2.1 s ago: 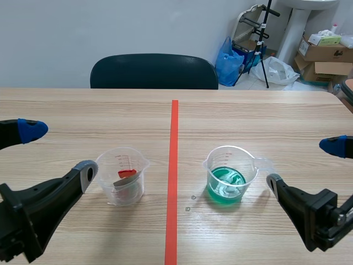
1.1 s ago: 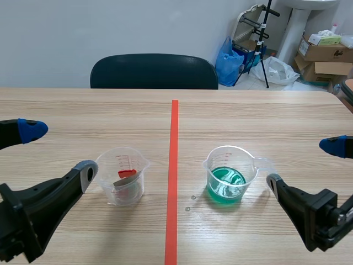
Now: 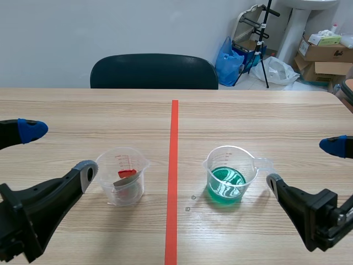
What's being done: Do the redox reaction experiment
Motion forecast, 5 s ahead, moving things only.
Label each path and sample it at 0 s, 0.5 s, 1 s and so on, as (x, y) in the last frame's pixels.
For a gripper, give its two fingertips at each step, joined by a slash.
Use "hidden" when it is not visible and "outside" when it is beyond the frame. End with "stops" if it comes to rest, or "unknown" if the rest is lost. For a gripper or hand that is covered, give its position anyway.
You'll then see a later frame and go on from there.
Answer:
metal strip with red tab: (127, 186) (127, 186) (127, 186) (127, 186) (127, 186) (127, 186) (127, 185) (126, 185) (128, 181) (131, 171) (132, 160)
robot's left gripper: (36, 127)/(82, 155) (36, 127)/(82, 155) (11, 139)/(58, 168) outside outside stops
robot's right gripper: (277, 175)/(327, 144) (277, 174)/(327, 142) (258, 154)/(303, 118) (228, 154)/(258, 113) (175, 181)/(194, 119) (144, 185)/(163, 127) (131, 174)/(151, 116) (122, 180)/(146, 123) (127, 170)/(148, 123) (135, 152)/(141, 139) (136, 133)/(136, 131)

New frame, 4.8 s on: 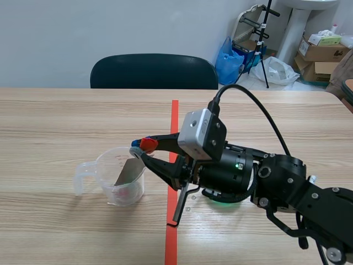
metal strip with red tab: (132, 168) (132, 149) (123, 130) (113, 112) (102, 94) stops
robot's right gripper: (137, 146)/(138, 144) (133, 115)/(133, 114) (108, 83)/(109, 81) (93, 59)/(94, 58) (91, 37)/(93, 36) stops

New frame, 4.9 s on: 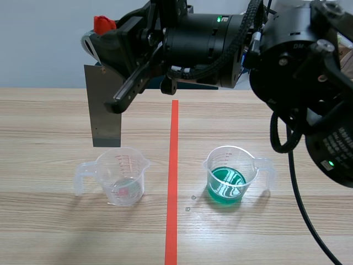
metal strip with red tab: (104, 94) (104, 94) (106, 94) (115, 96) (164, 83) (220, 88) (254, 94) (256, 104) (255, 113) stops
robot's right gripper: (91, 37)/(93, 36) (91, 37)/(93, 36) (91, 37)/(93, 36) (104, 40)/(106, 39) (162, 31)/(163, 30) (239, 29)/(240, 28) (264, 44)/(265, 43) (265, 56)/(266, 55) (265, 62)/(266, 61) stops

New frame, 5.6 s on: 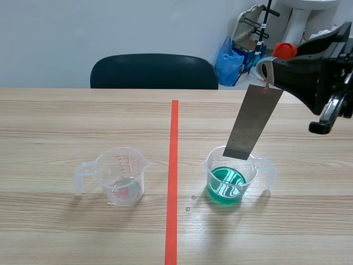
robot's left gripper: outside outside outside outside outside outside outside outside outside (119, 122)/(119, 122) (180, 131)/(180, 131)

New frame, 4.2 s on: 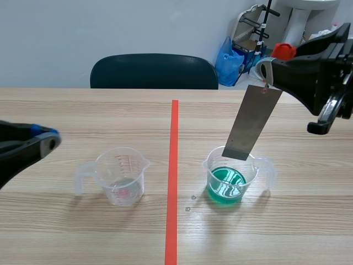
robot's left gripper: (49, 130)/(49, 130) (149, 127)/(149, 127) (196, 134)/(196, 134) (221, 134)/(221, 134) (217, 129)/(217, 129) (215, 130)/(215, 130) (88, 132)/(88, 132) outside outside outside outside

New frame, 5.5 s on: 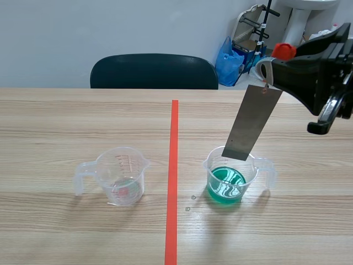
metal strip with red tab: (255, 113) (255, 113) (255, 113) (255, 113) (255, 113) (255, 113) (256, 114) (256, 121) (250, 136) (243, 149) (241, 152)
robot's right gripper: (264, 63)/(265, 62) (264, 63)/(265, 62) (264, 63)/(265, 62) (264, 63)/(265, 62) (264, 63)/(265, 62) (264, 63)/(265, 62) (265, 64)/(266, 63) (267, 78)/(268, 77) (251, 100)/(252, 99) (242, 121)/(242, 120) (242, 121)/(243, 120)

